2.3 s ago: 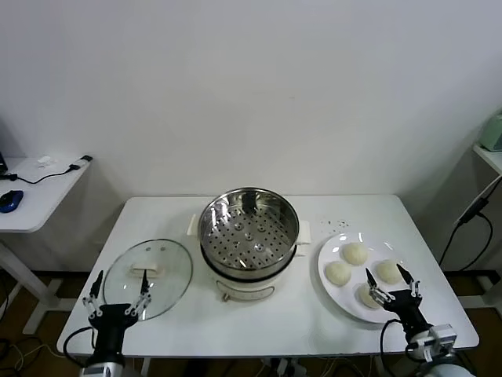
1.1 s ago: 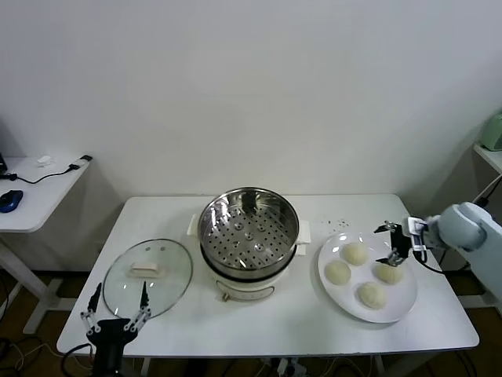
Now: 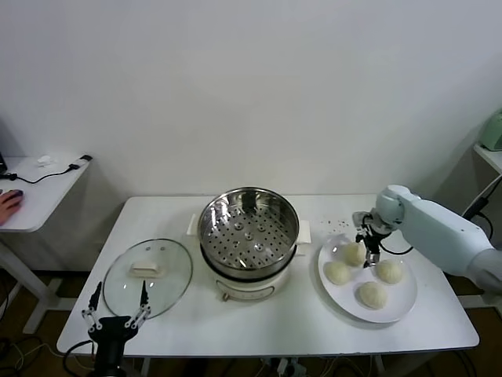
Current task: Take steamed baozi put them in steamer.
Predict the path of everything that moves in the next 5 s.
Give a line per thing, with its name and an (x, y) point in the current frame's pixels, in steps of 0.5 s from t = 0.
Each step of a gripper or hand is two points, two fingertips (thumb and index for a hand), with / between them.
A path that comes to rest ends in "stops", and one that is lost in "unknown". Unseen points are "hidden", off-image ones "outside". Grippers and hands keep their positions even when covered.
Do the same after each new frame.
white steamed baozi: (355, 253) (353, 253) (350, 239) (327, 191) (273, 184) (252, 205) (250, 214) stops
human hand: (2, 191)/(14, 192) (6, 190)/(21, 189) (6, 190)/(21, 189) (6, 190)/(21, 189) (6, 191)/(21, 190) (6, 191)/(21, 191) (6, 192)/(20, 191) (6, 191)/(21, 190) (6, 190)/(21, 189) stops
robot's right gripper: (357, 247)/(364, 271) (356, 249)/(361, 266) (346, 220)/(355, 237) (302, 173)/(321, 183) (248, 190)/(269, 190) (241, 214)/(261, 213) (240, 219)/(265, 217) (244, 197)/(273, 198) (299, 174)/(317, 198) (341, 229)/(349, 255) (339, 257)/(345, 283)

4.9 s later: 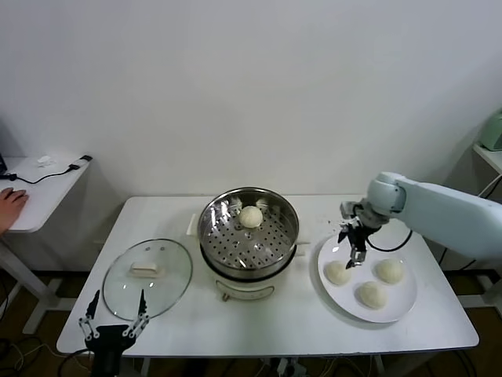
white steamed baozi: (338, 273) (337, 272) (336, 270) (334, 245) (306, 200) (251, 199) (227, 228) (227, 236) stops
human hand: (12, 188)/(25, 191) (6, 194)/(22, 187) (4, 195)/(20, 188) (4, 195)/(19, 188) (3, 194)/(17, 188) (3, 194)/(17, 188) (3, 194)/(17, 188) (2, 194)/(16, 188) (2, 194)/(15, 188) (3, 192)/(16, 188) (6, 190)/(19, 189)
robot's left gripper: (99, 291)/(142, 289) (98, 293)/(142, 292) (98, 294)/(141, 292) (101, 293)/(144, 292) (108, 290)/(150, 290) (111, 286)/(153, 288) (113, 288)/(155, 290) (114, 290)/(156, 292) (115, 292)/(156, 294) (110, 294)/(151, 294) (109, 292)/(150, 291)
robot's right gripper: (340, 254)/(346, 280) (338, 263)/(344, 289) (338, 266)/(342, 284) (339, 230)/(342, 246) (291, 180)/(292, 197) (238, 201)/(239, 220) (229, 229)/(230, 247) (229, 224)/(231, 250) (267, 206)/(271, 234) (334, 233)/(342, 263) (371, 274)/(380, 304)

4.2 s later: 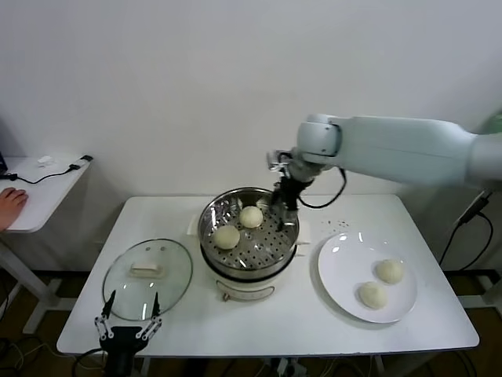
white steamed baozi: (373, 295) (373, 295) (373, 295) (372, 294) (371, 289) (352, 240) (317, 220) (280, 237) (256, 256) stops
human hand: (2, 193)/(14, 188) (5, 191)/(17, 188) stops
robot's left gripper: (115, 291)/(157, 293) (108, 293)/(149, 293) (108, 293)/(150, 292) (110, 295)/(151, 295) (110, 296)/(151, 296) (112, 296)/(153, 296) (114, 296)/(155, 296) (115, 296)/(155, 296) (112, 303)/(153, 302) stops
robot's right gripper: (294, 210)/(300, 239) (354, 252)/(362, 282) (374, 280)/(383, 310) (370, 286)/(377, 312) (370, 287)/(376, 306) (343, 222)/(357, 237) (277, 197)/(298, 202) (252, 239)/(273, 238) (248, 265)/(270, 262) (245, 257)/(276, 254) (267, 205)/(296, 216)

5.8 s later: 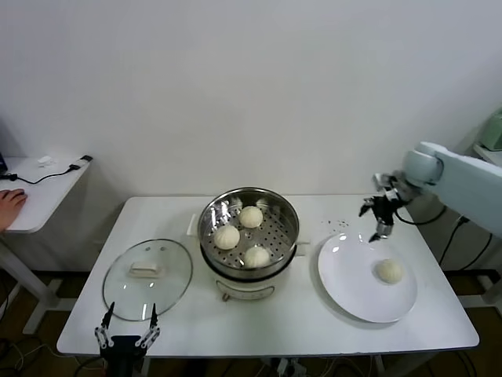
white steamed baozi: (389, 271) (389, 271) (389, 270) (386, 265) (364, 231) (308, 190) (269, 208) (274, 225) (275, 232) stops
robot's left gripper: (114, 302)/(154, 303) (113, 305)/(153, 306) (111, 307)/(152, 308) (111, 308)/(151, 308) (116, 305)/(156, 306) (125, 301)/(164, 304) (126, 298)/(164, 301) (126, 299)/(164, 303) (127, 297)/(165, 301) (126, 296)/(164, 300) (120, 293)/(159, 296)
robot's right gripper: (371, 228)/(379, 254) (396, 259)/(403, 286) (389, 262)/(395, 288) (389, 266)/(394, 284) (361, 216)/(364, 232) (298, 183)/(299, 200) (272, 210)/(274, 227) (275, 228)/(278, 245) (274, 221)/(278, 246) (273, 197)/(277, 223) (279, 176)/(276, 204)

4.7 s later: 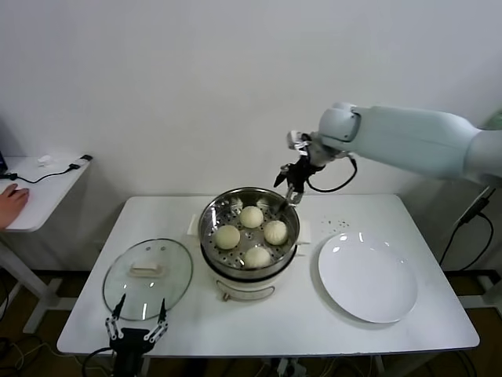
glass lid with white handle: (147, 279) (147, 279) (147, 279) (147, 279) (147, 279) (147, 279) (147, 277) (147, 276) (132, 275) (131, 256) (131, 238)
robot's left gripper: (125, 294)/(164, 299) (115, 290)/(154, 294) (105, 286)/(145, 293) (117, 269)/(140, 287) (145, 262)/(151, 281) (144, 251)/(147, 269) (142, 243)/(144, 260) (144, 249)/(145, 256) (133, 249)/(134, 250) (99, 232)/(100, 233) (121, 207)/(122, 209)
robot's right gripper: (277, 187)/(280, 213) (287, 169)/(277, 197) (324, 170)/(304, 191) (354, 199)/(330, 212) (372, 225)/(346, 234) (377, 234)/(351, 243) (381, 241)/(355, 249) (386, 243)/(359, 252) (391, 243)/(364, 251) (392, 240)/(366, 249) (382, 237)/(356, 246)

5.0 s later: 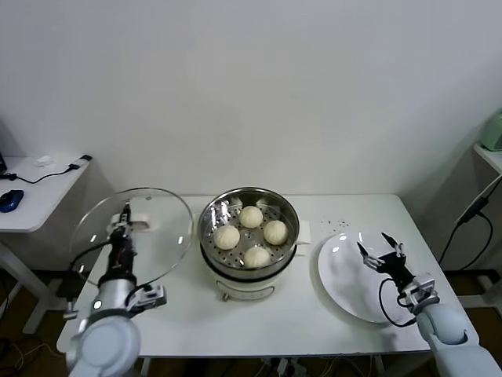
glass lid with white handle: (131, 238) (187, 222) (238, 221) (243, 224) (249, 228) stops
robot's left gripper: (121, 207)/(122, 209) (177, 191)/(178, 193) (228, 188)/(229, 190) (244, 196)/(245, 198) (247, 199)/(248, 202) (248, 200)/(249, 202) (248, 197)/(249, 211) (231, 198)/(237, 221) (172, 211)/(196, 232) (114, 245)/(154, 250) (104, 266)/(144, 265)
robot's right gripper: (382, 237)/(356, 246) (383, 235)/(358, 244) (392, 236)/(366, 245) (394, 238)/(368, 247) (395, 239)/(369, 248) (397, 239)/(370, 248) (399, 239)/(372, 248) (398, 239)/(372, 247) (394, 237)/(367, 245) (385, 237)/(358, 245) (384, 240)/(356, 247)

